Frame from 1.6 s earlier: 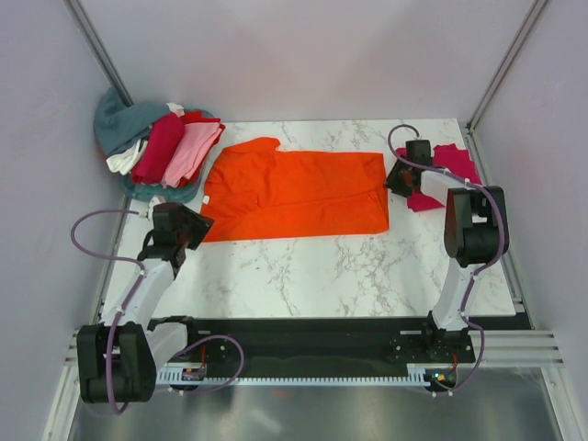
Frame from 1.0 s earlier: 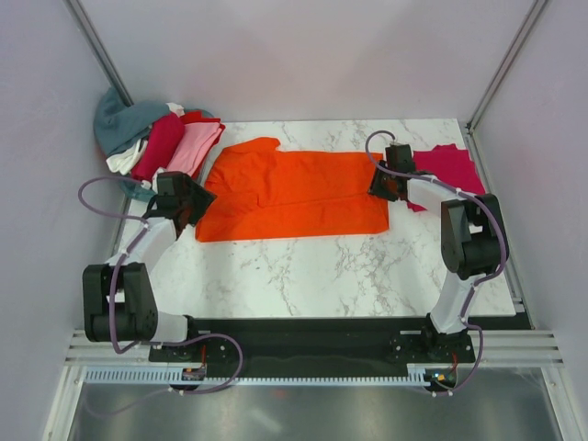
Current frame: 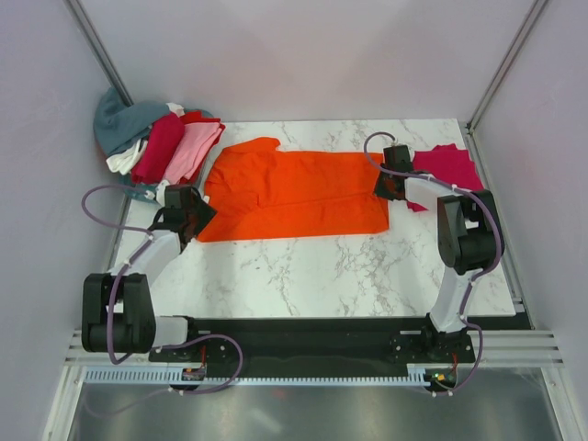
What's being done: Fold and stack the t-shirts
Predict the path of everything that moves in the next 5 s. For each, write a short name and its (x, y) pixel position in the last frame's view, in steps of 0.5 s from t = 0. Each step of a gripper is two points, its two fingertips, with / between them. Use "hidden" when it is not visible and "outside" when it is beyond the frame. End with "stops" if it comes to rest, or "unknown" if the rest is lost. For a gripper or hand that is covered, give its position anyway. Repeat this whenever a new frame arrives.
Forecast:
orange t-shirt: (292, 193) (292, 193) (292, 193) (300, 197) (313, 202) stops
robot's left gripper: (203, 221)/(213, 210) (202, 224)/(212, 213) (200, 229)/(210, 218) (204, 225)/(214, 215) (220, 204)/(231, 196) (229, 198)/(238, 192) (233, 199)/(237, 197) (233, 199)/(233, 199) (225, 200)/(225, 200) (228, 192)/(228, 192) (228, 186)/(228, 186)
robot's right gripper: (379, 194)/(379, 194) (384, 194)/(384, 194) (369, 210)/(369, 210) (381, 236)/(381, 236) (389, 228)/(397, 231) (389, 211)/(397, 214) (391, 210)/(400, 213) (393, 211)/(401, 214) (389, 209)/(398, 212) (389, 205)/(397, 208) (393, 205)/(396, 207)

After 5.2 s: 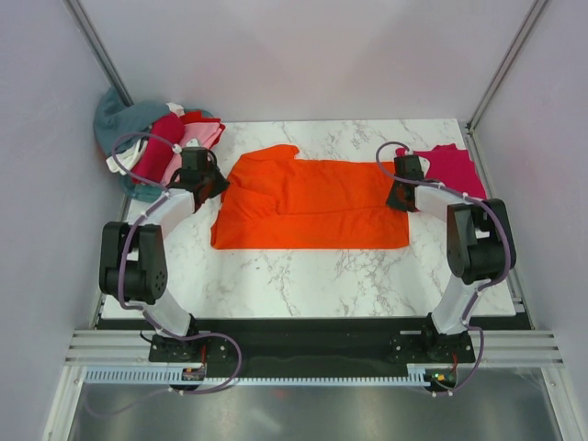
robot's left gripper: (228, 183)/(228, 183) (228, 179)/(228, 179) (231, 175)/(231, 175) (233, 171)/(233, 171) (237, 174)/(237, 174) (236, 176)/(246, 170) (227, 192)/(240, 183) (224, 223)/(233, 215) (218, 232)/(225, 224) (211, 230)/(220, 219) (214, 237)/(222, 226)
robot's right gripper: (395, 206)/(395, 206) (398, 201)/(398, 201) (399, 202)/(399, 202) (403, 209)/(403, 209) (403, 209)/(403, 209) (398, 206)/(408, 210) (397, 223)/(404, 226) (400, 238)/(400, 238) (400, 237)/(400, 237) (401, 236)/(406, 238) (400, 248)/(406, 252)

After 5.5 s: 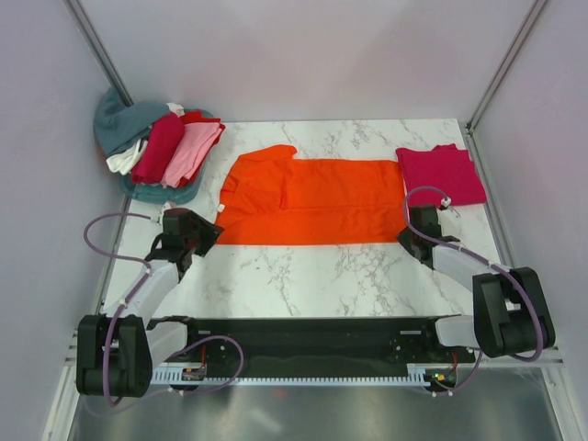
orange t-shirt: (310, 198) (312, 199) (312, 200) (312, 201) (313, 201) (313, 201) (312, 203) (309, 197) (307, 191) (309, 206) (310, 223)
robot's left gripper: (214, 238)/(221, 229) (215, 239)/(222, 230) (217, 240)/(224, 231) (219, 242)/(225, 233) (221, 247)/(228, 237) (223, 239)/(223, 239) (218, 240)/(218, 240) (212, 226)/(212, 226) (214, 222)/(214, 222) (201, 207)/(201, 207) (216, 270)/(216, 270)
robot's right gripper: (401, 236)/(407, 242) (408, 240)/(408, 240) (401, 239)/(414, 252) (404, 243)/(406, 245) (406, 246)/(406, 246) (406, 246)/(406, 246) (405, 248)/(405, 248) (406, 228)/(406, 228) (401, 218)/(401, 218) (406, 212)/(406, 212) (407, 262)/(407, 262)

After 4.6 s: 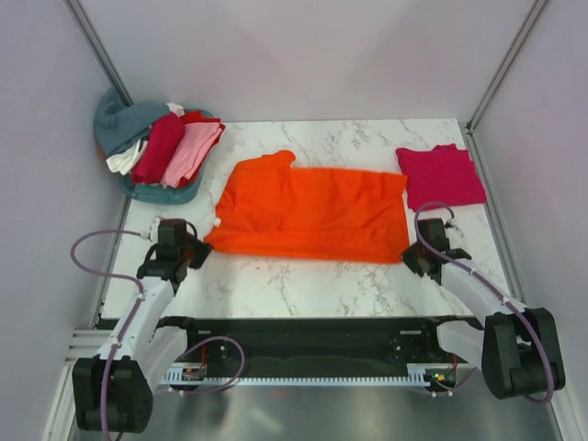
orange t-shirt: (311, 211) (310, 224) (310, 225) (310, 226) (310, 226) (310, 226) (310, 226) (311, 225) (311, 225) (310, 225) (307, 221)
robot's left gripper: (210, 246)/(210, 246) (216, 269)/(216, 269) (203, 255)/(213, 240) (213, 201)/(226, 190) (238, 163)/(253, 154) (242, 162)/(257, 155) (244, 167)/(258, 161) (249, 157)/(262, 152) (254, 159)/(263, 156) (259, 159)/(259, 159) (250, 156)/(250, 156)
robot's right gripper: (404, 258)/(404, 258) (407, 262)/(407, 262) (407, 231)/(417, 239) (397, 191)/(407, 196) (386, 175)/(396, 179) (389, 178)/(399, 181) (391, 178)/(401, 181) (391, 178)/(400, 181) (393, 174)/(403, 178) (394, 172)/(406, 176) (393, 178)/(402, 180)

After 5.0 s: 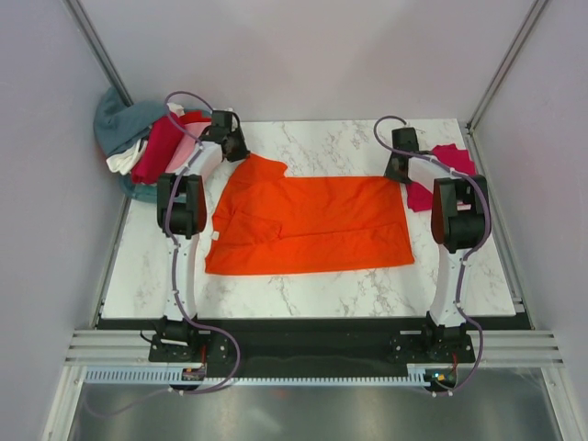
orange t-shirt: (307, 221) (308, 220) (308, 218) (309, 221) (310, 228) (311, 237) (312, 241) stops
robot's left gripper: (250, 156)/(250, 156) (250, 157)/(250, 157) (249, 148)/(249, 148) (251, 159)/(251, 159) (238, 175)/(238, 175) (230, 202)/(230, 202) (226, 221)/(226, 221) (228, 241)/(228, 241) (221, 241)/(221, 241) (222, 246)/(222, 246) (223, 240)/(223, 240)
robot's right gripper: (393, 177)/(403, 180) (396, 176)/(396, 176) (393, 170)/(393, 170) (396, 185)/(396, 185) (405, 194)/(405, 194) (408, 214)/(408, 214) (410, 222)/(410, 222) (403, 234)/(413, 240) (401, 224)/(414, 231) (400, 229)/(410, 235) (395, 247)/(403, 256)

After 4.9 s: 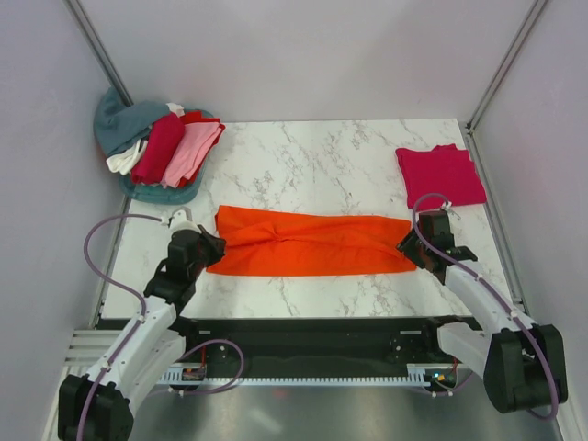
orange t-shirt: (311, 243) (311, 243) (310, 243) (310, 243) (310, 240) (307, 224) (306, 218) (307, 224) (309, 229) (310, 233) (310, 235)
robot's left gripper: (223, 240)/(223, 240) (225, 240)/(225, 240) (226, 238)/(226, 238) (226, 236)/(226, 236) (229, 207)/(229, 207) (227, 158)/(227, 158) (231, 155)/(231, 155) (228, 178)/(228, 178) (224, 196)/(224, 196) (226, 210)/(226, 210) (224, 231)/(224, 231)
robot's right gripper: (397, 246)/(407, 253) (396, 253)/(401, 263) (396, 247)/(400, 257) (400, 251)/(400, 251) (395, 213)/(395, 213) (393, 179)/(393, 179) (387, 167)/(387, 167) (394, 186)/(394, 186) (396, 194)/(396, 194) (398, 203)/(398, 203) (399, 215)/(399, 215)

